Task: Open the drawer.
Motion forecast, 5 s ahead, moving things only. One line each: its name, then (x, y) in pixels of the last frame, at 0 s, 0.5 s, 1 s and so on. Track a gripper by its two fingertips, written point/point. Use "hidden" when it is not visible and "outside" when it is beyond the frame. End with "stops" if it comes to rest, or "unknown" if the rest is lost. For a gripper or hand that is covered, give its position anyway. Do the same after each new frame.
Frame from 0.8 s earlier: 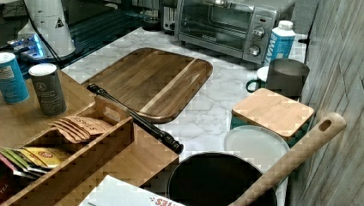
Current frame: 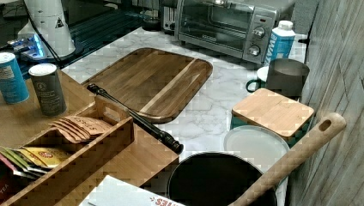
wooden drawer with black handle: (91, 142) (91, 142) (91, 142) (91, 142) (91, 142) (91, 142) (91, 142) (91, 142) (91, 142) (95, 140) (103, 135)
black robot gripper: outside outside outside (116, 66)/(158, 62) (116, 78)/(157, 73) (117, 90)/(156, 85) (118, 102)/(155, 96) (115, 107)/(153, 106) (112, 112)/(151, 115) (117, 114)/(156, 116) (128, 113)/(163, 110)

